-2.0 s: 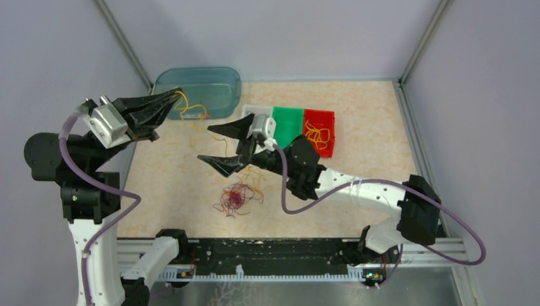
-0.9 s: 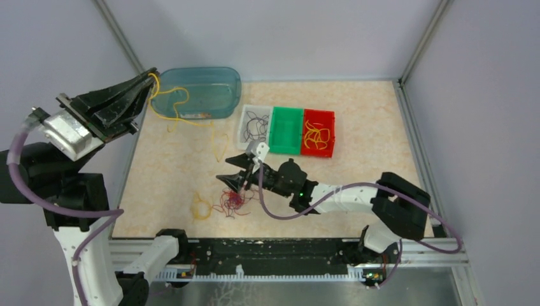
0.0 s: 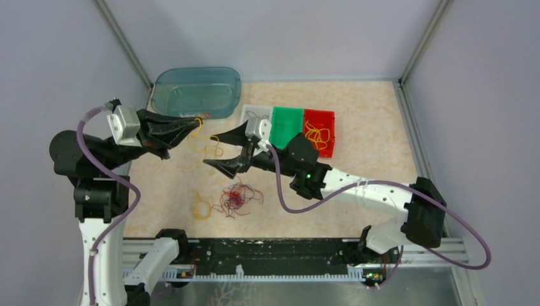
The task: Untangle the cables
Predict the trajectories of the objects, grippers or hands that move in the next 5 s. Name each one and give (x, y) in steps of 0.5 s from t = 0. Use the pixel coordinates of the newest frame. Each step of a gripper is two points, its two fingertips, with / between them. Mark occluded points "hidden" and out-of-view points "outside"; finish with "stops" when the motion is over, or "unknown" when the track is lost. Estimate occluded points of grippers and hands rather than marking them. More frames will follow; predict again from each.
long yellow cable: (208, 144) (211, 150) (260, 128) (300, 136) (313, 137) stops
looped yellow cable: (201, 207) (201, 207) (201, 207) (201, 207) (201, 207) (201, 207) (201, 207) (201, 207) (201, 208) (201, 209) (226, 177)
robot's left gripper: (201, 118)/(201, 118) (204, 121)/(204, 121) (198, 111)/(213, 140) (200, 126)/(214, 149) (199, 125)/(214, 149) (199, 125)/(214, 149) (198, 126)/(212, 148) (161, 123)/(182, 135) (147, 120)/(170, 127) stops
robot's right gripper: (204, 158)/(210, 137) (205, 153)/(206, 148) (243, 111)/(244, 111) (304, 109)/(305, 109) (323, 113)/(323, 113) (324, 122)/(329, 120) (309, 112)/(319, 110) (210, 175)/(219, 162) (194, 214)/(200, 201) (193, 212)/(196, 207) (196, 187)/(197, 187)

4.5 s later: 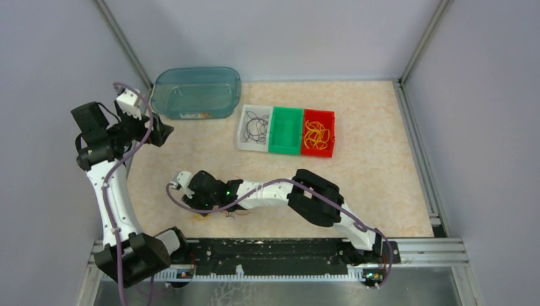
looped yellow cable: (201, 209) (227, 175) (254, 141) (280, 106) (315, 125) (316, 130) stops
robot's left gripper: (149, 118)/(172, 127) (149, 117)/(172, 125) (147, 112)/(170, 120) (165, 121)/(184, 132) (178, 128)/(194, 141) (184, 133)/(200, 147) (194, 140)/(207, 156) (212, 158)/(221, 175) (213, 161)/(221, 177) (200, 158)/(210, 174) (199, 153)/(209, 170)
robot's right gripper: (193, 211)/(196, 207) (195, 183)/(196, 183) (211, 117)/(212, 117) (285, 88)/(286, 88) (323, 97)/(323, 97) (323, 114)/(324, 114) (317, 125)/(321, 125) (316, 98)/(332, 98) (252, 163)/(259, 153) (228, 188)/(229, 179) (236, 194)/(236, 190)

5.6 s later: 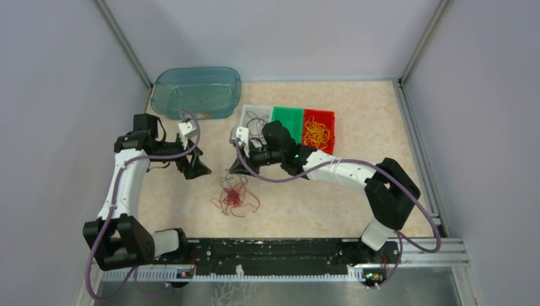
dark purple cable: (234, 191) (234, 190) (230, 191) (234, 194) (228, 183) (227, 176) (224, 166) (213, 144) (181, 96) (183, 82) (207, 113)
tangled red cable: (235, 198) (235, 196) (233, 196) (236, 199) (234, 191) (232, 190) (234, 192) (236, 189) (241, 194) (246, 203) (247, 204)
robot's left gripper: (203, 153)/(211, 170) (214, 156)/(218, 173) (214, 146)/(218, 170) (222, 161)/(222, 166) (220, 150)/(220, 150) (221, 147)/(221, 147) (213, 122)/(213, 122) (193, 82)/(193, 82) (150, 28)/(150, 28) (140, 13)/(140, 13) (181, 55)/(181, 55)
robot's right gripper: (229, 171)/(229, 171) (220, 161)/(220, 161) (218, 165)/(218, 165) (217, 165)/(217, 165) (225, 173)/(229, 157) (210, 171)/(214, 157) (220, 185)/(224, 175) (225, 189)/(230, 179) (232, 190)/(236, 185) (236, 189)/(242, 178) (235, 171)/(243, 150)

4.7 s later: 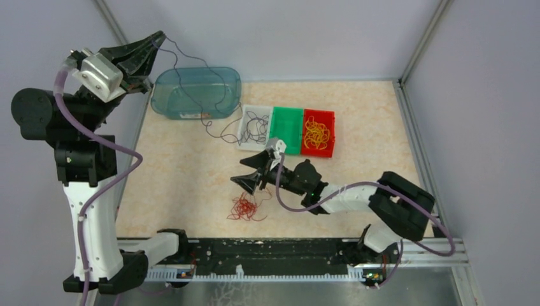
dark purple cable: (202, 95) (211, 128) (228, 152) (225, 149) (222, 146) (217, 140) (225, 121) (237, 99) (245, 104) (251, 113) (253, 122)
robot's left gripper: (162, 32)/(162, 32) (194, 74)/(194, 74) (204, 100)/(204, 100) (204, 103)/(204, 103) (203, 101)/(203, 101) (201, 100)/(201, 100) (205, 103)/(205, 103) (208, 106)/(217, 127) (205, 119)/(218, 139) (205, 115)/(220, 132) (205, 107)/(221, 123)
robot's right gripper: (231, 177)/(239, 161) (243, 174)/(251, 151) (228, 151)/(231, 126) (215, 179)/(208, 156) (204, 167)/(207, 149) (217, 150)/(217, 149) (221, 144)/(221, 144) (238, 102)/(238, 102) (251, 107)/(252, 107) (251, 106)/(251, 106) (253, 114)/(254, 114)

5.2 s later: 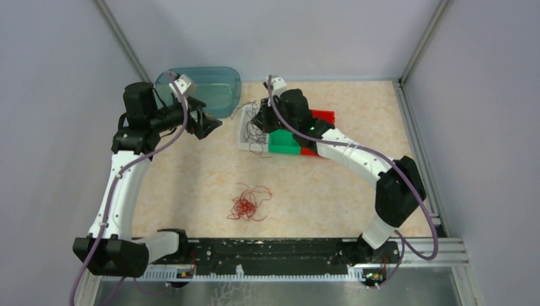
robot's left gripper: (206, 105)/(222, 121) (207, 105)/(222, 122) (208, 112)/(223, 128) (208, 112)/(223, 128) (207, 112)/(222, 128) (206, 112)/(221, 128) (188, 101)/(207, 115) (185, 98)/(203, 112) (185, 97)/(203, 112) (188, 104)/(205, 118) (189, 107)/(206, 122)
robot's right gripper: (253, 120)/(253, 120) (261, 123)/(261, 123) (257, 118)/(257, 119) (254, 113)/(254, 113) (253, 118)/(253, 117) (254, 124)/(254, 124) (248, 126)/(256, 122) (242, 105)/(252, 101) (239, 150)/(250, 141) (237, 160)/(243, 151) (244, 148)/(249, 141)

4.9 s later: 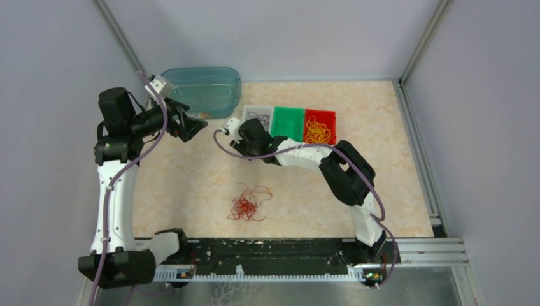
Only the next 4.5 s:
robot's left gripper: (189, 107)/(206, 121) (187, 105)/(205, 120) (185, 105)/(203, 120) (185, 105)/(203, 120) (184, 103)/(202, 118) (188, 110)/(205, 127) (195, 127)/(209, 145) (197, 134)/(210, 153) (209, 152)/(218, 171) (216, 168)/(222, 189)
robot's right gripper: (243, 150)/(248, 143) (242, 144)/(246, 138) (242, 151)/(245, 143) (245, 144)/(245, 144) (250, 128)/(251, 128) (252, 120)/(252, 120) (247, 121)/(262, 109) (249, 141)/(270, 128) (253, 197)/(264, 186) (248, 205)/(254, 198)

